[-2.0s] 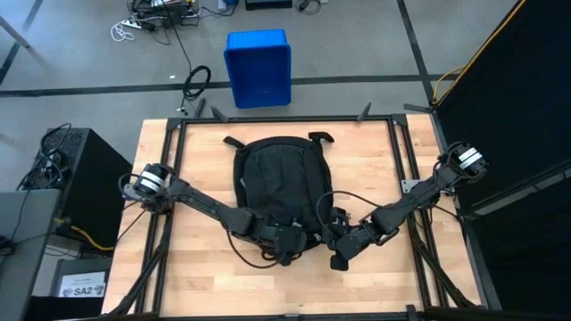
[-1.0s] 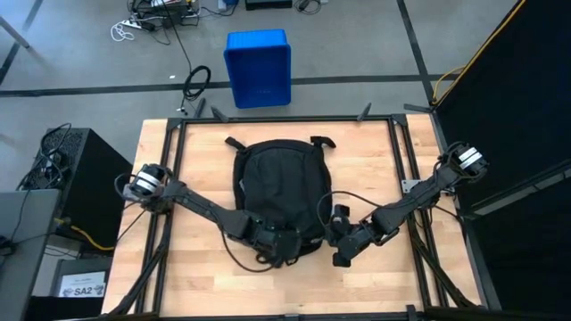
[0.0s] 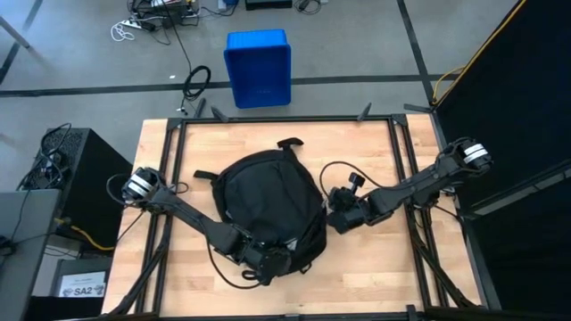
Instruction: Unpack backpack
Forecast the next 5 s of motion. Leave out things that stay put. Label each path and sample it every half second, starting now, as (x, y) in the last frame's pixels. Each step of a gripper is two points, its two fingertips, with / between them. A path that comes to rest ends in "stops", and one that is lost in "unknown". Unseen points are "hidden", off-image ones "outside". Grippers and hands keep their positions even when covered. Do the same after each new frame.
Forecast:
black backpack: (269, 210) (269, 210) (269, 210) (269, 205) (268, 202) (267, 199) (269, 200) (271, 204) stops
clear pouch with yellow-green edge: (276, 228) (274, 228) (275, 226) (278, 222) (277, 218) (276, 214) (276, 214) (281, 219) (281, 220) (279, 219) (277, 218)
robot's left gripper: (291, 258)/(291, 258) (289, 254)/(289, 254) (292, 247)/(292, 247) (299, 244)/(299, 244) (292, 225)/(292, 225) (294, 220)/(294, 220) (278, 186)/(278, 186) (254, 157)/(254, 157) (240, 153)/(240, 153) (245, 164)/(245, 164) (246, 165)/(246, 165)
robot's right gripper: (332, 190)/(332, 190) (325, 201)/(326, 197) (321, 232)/(322, 222) (322, 233)/(322, 222) (318, 236)/(318, 225) (312, 228)/(312, 218) (315, 232)/(315, 231) (323, 240)/(323, 240) (322, 242)/(322, 241) (312, 243)/(312, 233) (300, 227)/(302, 213)

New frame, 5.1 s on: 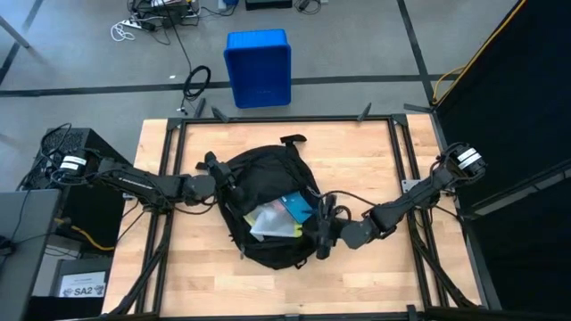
black backpack: (270, 206) (270, 206) (272, 212) (273, 217) (272, 214) (270, 207) (267, 200) (265, 195) stops
blue smartphone: (294, 204) (295, 204) (297, 211) (298, 215) (297, 212) (295, 203) (293, 195) (290, 189) stops
clear pouch with yellow-green edge: (277, 218) (278, 220) (281, 228) (283, 232) (282, 229) (280, 221) (278, 214) (276, 208) stops
robot's right gripper: (299, 228)/(301, 214) (297, 226)/(299, 215) (308, 258)/(306, 247) (301, 238)/(302, 223) (305, 237)/(305, 219) (305, 222)/(308, 207) (304, 215)/(307, 201) (303, 203)/(305, 198) (304, 197)/(304, 197) (303, 206)/(303, 206) (290, 207)/(292, 197)

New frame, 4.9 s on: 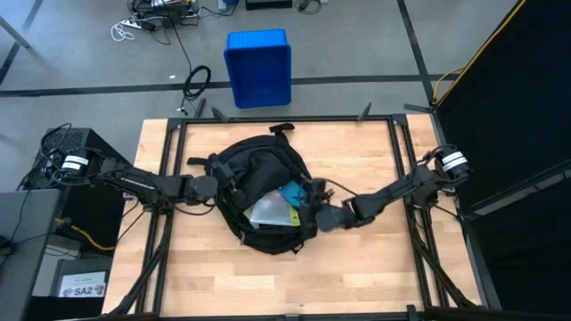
black backpack: (263, 193) (263, 193) (255, 184) (258, 186) (263, 192) (263, 193) (263, 193) (263, 192) (264, 194) (268, 198) (271, 203)
blue smartphone: (288, 188) (288, 188) (285, 177) (285, 180) (287, 188) (287, 189) (287, 189) (287, 189) (288, 190) (291, 195) (294, 200)
clear pouch with yellow-green edge: (275, 206) (275, 206) (269, 195) (269, 198) (270, 205) (270, 205) (270, 205) (270, 205) (271, 206) (274, 212) (277, 218)
robot's left gripper: (248, 169)/(248, 169) (248, 170)/(248, 170) (249, 171)/(249, 171) (249, 171)/(249, 171) (249, 172)/(249, 172) (252, 179)/(252, 179) (255, 181)/(255, 181) stops
robot's right gripper: (292, 205)/(293, 199) (290, 210)/(293, 195) (292, 191)/(296, 183) (292, 191)/(292, 191) (295, 220)/(295, 220) (296, 215)/(296, 215) (285, 201)/(287, 190) (286, 205)/(290, 191) (294, 223)/(296, 210) (295, 214)/(298, 199) (295, 213)/(301, 193)

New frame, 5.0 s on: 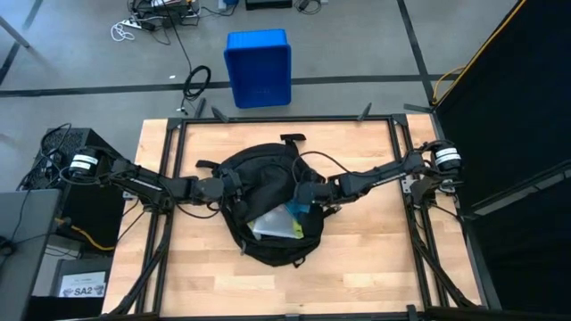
blue smartphone: (294, 200) (292, 198) (292, 199) (296, 203) (302, 208) (303, 217) (303, 218) (304, 218) (302, 223) stops
robot's right gripper: (295, 213)/(301, 193) (293, 217)/(300, 198) (295, 214)/(300, 198) (301, 217)/(305, 201) (310, 212)/(313, 199) (311, 211)/(312, 207) (310, 219)/(312, 207) (314, 214)/(316, 204) (315, 224)/(314, 219) (313, 226)/(313, 220) (310, 230)/(311, 222)

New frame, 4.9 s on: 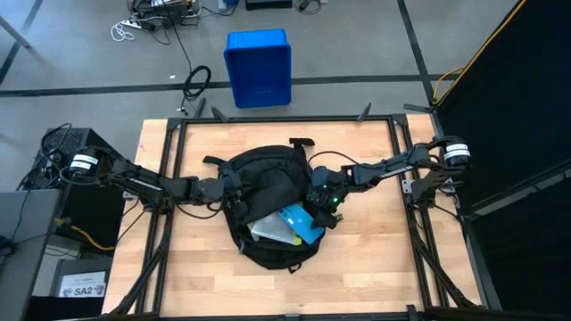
blue smartphone: (301, 223) (294, 224) (299, 221) (328, 189) (351, 185) (355, 188) stops
robot's right gripper: (312, 228)/(312, 220) (305, 232)/(305, 231) (311, 228)/(311, 228) (338, 192)/(338, 192) (363, 184)/(363, 184) (362, 201)/(365, 192) (336, 205)/(338, 192) (307, 218)/(305, 210) (304, 214)/(301, 205) (305, 209)/(302, 202) (305, 207)/(304, 203)

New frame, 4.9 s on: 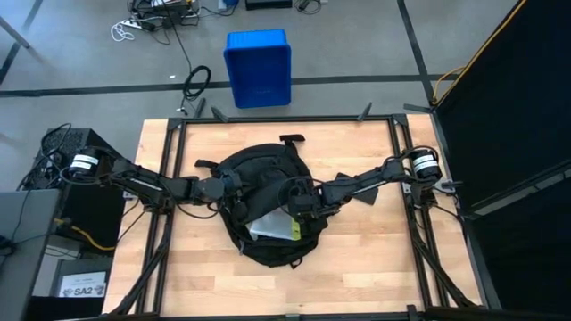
short black cable: hidden hidden hidden hidden hidden hidden hidden (310, 202) (326, 189) (339, 161) (349, 131)
robot's right gripper: (305, 207)/(303, 201) (309, 207)/(309, 207) (309, 210)/(309, 210) (307, 217)/(301, 207) (309, 213)/(307, 210) (313, 207)/(313, 207) (314, 207)/(314, 207) (318, 198)/(318, 198) (330, 185)/(330, 185) (351, 153)/(351, 153) (350, 129)/(350, 129)

